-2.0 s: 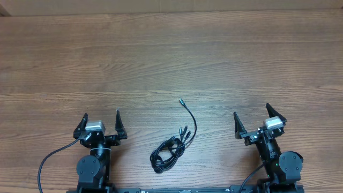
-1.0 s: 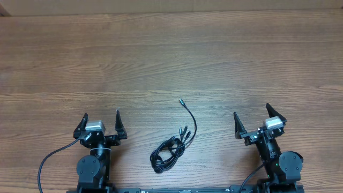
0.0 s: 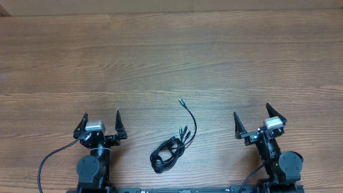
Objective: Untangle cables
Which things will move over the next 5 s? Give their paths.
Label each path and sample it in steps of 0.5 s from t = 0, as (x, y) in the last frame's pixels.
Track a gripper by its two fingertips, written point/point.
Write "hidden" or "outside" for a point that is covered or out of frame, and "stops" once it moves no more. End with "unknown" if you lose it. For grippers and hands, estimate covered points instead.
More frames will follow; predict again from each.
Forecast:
robot's left gripper: (88, 114)/(117, 111) (88, 114)/(117, 111) (88, 114)/(117, 111) (88, 114)/(117, 111) (88, 114)/(117, 111) (88, 114)/(117, 111) (88, 114)/(117, 111) (88, 114)/(117, 111) (88, 114)/(117, 111) (89, 117)/(118, 115) (94, 111)/(126, 117)

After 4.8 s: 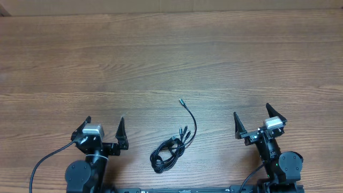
robot's left gripper: (92, 117)/(122, 118) (106, 99)/(136, 109) (113, 102)/(141, 109) (132, 116)/(158, 130) (139, 128)/(163, 142) (144, 134)/(167, 148) (146, 137)/(168, 150) (151, 138)/(173, 149) (149, 147)/(172, 154) (148, 149)/(172, 153) (154, 151)/(161, 152)

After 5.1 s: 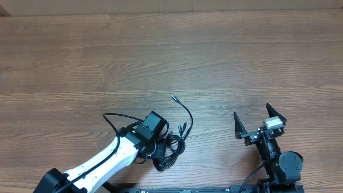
black cable bundle: (172, 146) (174, 136) (182, 114) (186, 119) (190, 124) (195, 129) (195, 129) (195, 129) (195, 126) (195, 117) (194, 108)
robot's left gripper: (156, 151)/(160, 151) (162, 143)/(162, 143) (176, 117)/(176, 117) (182, 104)/(182, 104) (163, 106)/(170, 105) (164, 116)/(179, 118) (180, 129)/(191, 130) (181, 135)/(191, 136) (184, 132)/(187, 132) (185, 126)/(185, 126) (190, 102)/(190, 102)

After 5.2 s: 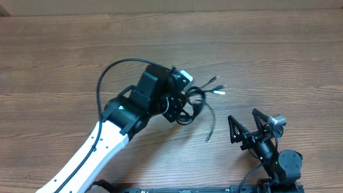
black cable bundle: (194, 104) (185, 102) (209, 95) (214, 91) (220, 87) (222, 88) (222, 88) (221, 88) (219, 91) (217, 88) (215, 82)
robot's left gripper: (184, 97)/(184, 98) (185, 96)/(185, 96) (205, 89)/(205, 89) (201, 81)/(201, 81) (210, 76)/(210, 76) (222, 85)/(222, 85) (209, 68)/(218, 94) (200, 82)/(212, 99) (208, 91)/(212, 97) (209, 90)/(209, 90) (205, 80)/(205, 80)
robot's right gripper: (230, 117)/(251, 111) (232, 126)/(252, 122) (218, 114)/(232, 113) (219, 100)/(224, 106) (220, 98)/(223, 104) (221, 99)/(221, 99) (222, 97)/(222, 97) (223, 97)/(223, 97) (220, 101)/(220, 101) (219, 106)/(219, 106) (215, 118)/(218, 109)

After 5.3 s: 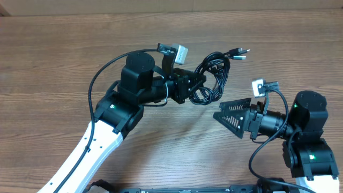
black cable bundle: (213, 78) (217, 82) (217, 84) (213, 85) (200, 71) (199, 66) (208, 76) (218, 86) (213, 86) (209, 85) (203, 77)
robot's left gripper: (205, 78)/(205, 78) (209, 82)/(209, 82) (210, 82)/(210, 82) (204, 81)/(204, 81) (187, 66)/(187, 66) (196, 71)/(196, 71) (207, 78)/(207, 78) (211, 82)/(211, 82) (203, 83)/(203, 83) (199, 82)/(200, 82) (194, 73)/(194, 73)
robot's right gripper: (215, 115)/(220, 105) (220, 98)/(224, 94) (222, 97)/(222, 97) (218, 103)/(218, 102) (216, 115)/(216, 114) (216, 109)/(221, 101) (219, 100)/(224, 96) (219, 101)/(219, 101) (218, 103)/(218, 103) (218, 101)/(219, 101) (218, 102)/(222, 97)

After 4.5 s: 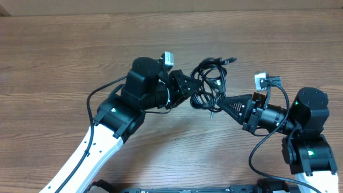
black cable bundle: (209, 85) (203, 77) (211, 81) (215, 86) (207, 86) (199, 86) (190, 86) (180, 85) (176, 89) (182, 96) (190, 96)
robot's left gripper: (199, 82)/(200, 82) (194, 73)/(194, 73) (202, 76)/(202, 76) (214, 82)/(214, 82) (218, 83)/(218, 84) (196, 76)/(196, 76) (182, 76)/(182, 76) (169, 74)/(169, 74) (169, 81)/(169, 81) (177, 89)/(178, 89) (187, 89)/(187, 89)
robot's right gripper: (218, 101)/(219, 101) (218, 102)/(222, 97) (219, 100)/(229, 96) (218, 99)/(228, 99) (227, 102)/(245, 111) (232, 106)/(254, 118) (232, 110)/(254, 122) (232, 113)/(253, 127) (216, 118)/(235, 109) (210, 117)/(221, 97) (207, 117)/(209, 112)

